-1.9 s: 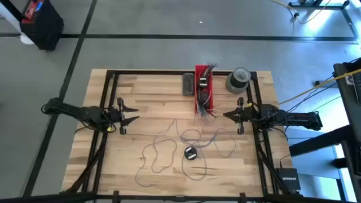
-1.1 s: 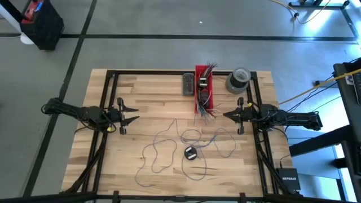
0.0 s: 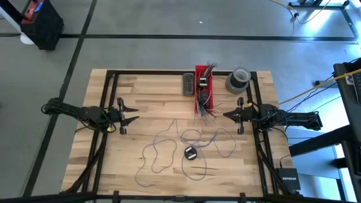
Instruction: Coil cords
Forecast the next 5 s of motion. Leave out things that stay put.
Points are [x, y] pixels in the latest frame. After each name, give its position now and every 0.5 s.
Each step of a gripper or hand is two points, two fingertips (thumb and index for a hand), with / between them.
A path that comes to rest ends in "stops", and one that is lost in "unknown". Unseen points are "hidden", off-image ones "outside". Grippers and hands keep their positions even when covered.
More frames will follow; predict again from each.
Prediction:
black wire spool: [191, 153] [191, 153] [191, 153] [191, 153] [191, 153] [191, 153] [190, 153] [190, 153] [189, 152] [186, 145] [182, 138]
robot's left gripper: [140, 111]/[141, 117] [140, 111]/[141, 117] [140, 111]/[141, 117] [137, 107]/[137, 113] [147, 110]/[147, 116] [177, 124]/[177, 130] [177, 124]/[177, 130] [176, 124]/[176, 131] [176, 125]/[176, 131] [175, 126]/[175, 132] [178, 131]/[177, 137]
robot's right gripper: [223, 115]/[223, 115] [223, 115]/[223, 115] [223, 115]/[223, 114] [224, 113]/[224, 113] [223, 114]/[223, 114] [219, 123]/[219, 122] [206, 145]/[204, 139] [199, 152]/[196, 148] [191, 153]/[189, 150] [186, 143]/[186, 142] [184, 134]/[184, 134]

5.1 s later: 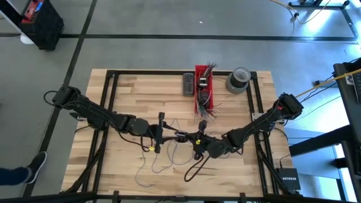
black wire spool: [181, 137] [178, 138] [178, 139] [177, 125] [180, 113] [179, 117] [176, 123] [167, 124] [145, 110] [152, 114] [158, 118]
passer-by's hand: outside outside outside outside outside [62, 27]/[61, 33] [101, 18]/[99, 23] [116, 32]/[113, 37] outside outside outside
robot's left gripper: [178, 131]/[177, 137] [177, 132]/[176, 138] [177, 134]/[177, 135] [174, 122]/[174, 122] [177, 112]/[177, 112] [176, 116]/[176, 116] [174, 120]/[174, 120] [163, 127]/[163, 128] [140, 109]/[140, 109] [148, 117]/[148, 117] [155, 117]/[155, 117]
robot's right gripper: [184, 135]/[184, 134] [181, 136]/[181, 136] [180, 137]/[180, 137] [196, 137]/[197, 132] [189, 133]/[191, 129] [188, 137]/[190, 133] [191, 136]/[192, 133] [206, 132]/[207, 132] [224, 128]/[224, 128] [220, 143]/[223, 138] [191, 142]/[194, 135]

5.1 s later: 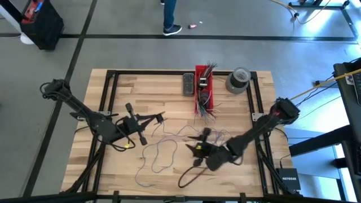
black wire spool: [160, 118] [162, 117] [165, 116] [167, 115] [168, 114] [166, 115] [167, 115] stops
robot's left gripper: [156, 117]/[156, 117] [161, 116]/[161, 116] [161, 116]/[161, 116] [165, 113]/[165, 113] [164, 111]/[164, 111] [163, 113]/[163, 113] [164, 115]/[164, 115] [164, 114]/[164, 114] stops
robot's right gripper: [185, 143]/[187, 136] [173, 138]/[174, 132] [173, 134]/[174, 132] [163, 133]/[163, 133] [164, 148]/[164, 148] [193, 132]/[194, 129] [176, 130]/[178, 124] [168, 130]/[170, 125] [170, 129]/[171, 126] [169, 130]/[170, 127] [164, 128]/[164, 128]

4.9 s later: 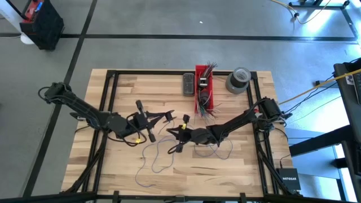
black wire spool: [169, 116] [172, 114] [171, 114] [170, 110] [172, 112] [173, 114] [172, 118] [168, 123] [171, 127] [171, 126] [170, 122]
robot's left gripper: [165, 113]/[165, 114] [168, 112]/[169, 112] [167, 108]/[167, 109] [166, 108]/[167, 108] [170, 109]/[170, 109] [170, 111]/[170, 111] [169, 116]/[169, 116] [164, 123]/[164, 123] [170, 126]/[170, 126] [171, 121]/[171, 121] [167, 113]/[167, 113]
robot's right gripper: [166, 129]/[167, 129] [159, 126]/[159, 126] [159, 136]/[159, 136] [171, 133]/[171, 133] [164, 131]/[164, 131] [163, 132]/[163, 131] [176, 120]/[176, 120] [193, 119]/[193, 118] [177, 119]/[177, 119] [166, 126]/[166, 126] [178, 133]/[179, 127]

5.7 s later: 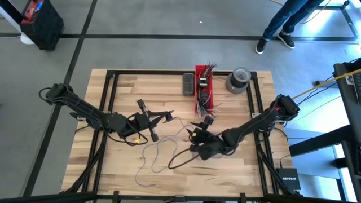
black wire spool: [169, 117] [169, 118] [170, 120] [171, 120] [173, 119] [175, 118] [175, 122] [172, 127] [173, 125] [177, 123] [176, 123]
passer-by's hand: outside outside outside outside outside [211, 2]/[214, 5] [177, 2]/[180, 5] outside outside outside outside
robot's left gripper: [167, 113]/[167, 113] [167, 114]/[167, 114] [168, 114]/[168, 114] [170, 118]/[170, 118] [174, 110]/[174, 110] [177, 113]/[177, 113] [174, 120]/[174, 120] [167, 124]/[167, 124] [172, 118]/[172, 118] stops
robot's right gripper: [187, 129]/[191, 123] [185, 133]/[187, 126] [188, 127]/[189, 125] [177, 126]/[177, 125] [168, 123]/[168, 123] [167, 122]/[167, 121] [174, 125]/[174, 124] [177, 123]/[177, 122] [166, 131]/[166, 131] [164, 125]/[164, 125] [164, 127]/[164, 127]

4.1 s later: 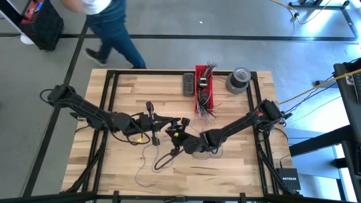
robot's right gripper: [165, 129]/[166, 129] [164, 124]/[164, 124] [164, 127]/[164, 127] [165, 132]/[165, 132] [166, 127]/[166, 127] [169, 126]/[169, 126] [163, 128]/[163, 128] [170, 123]/[170, 122] [192, 127]/[192, 126] [174, 132]/[174, 132] [181, 142]/[182, 136]

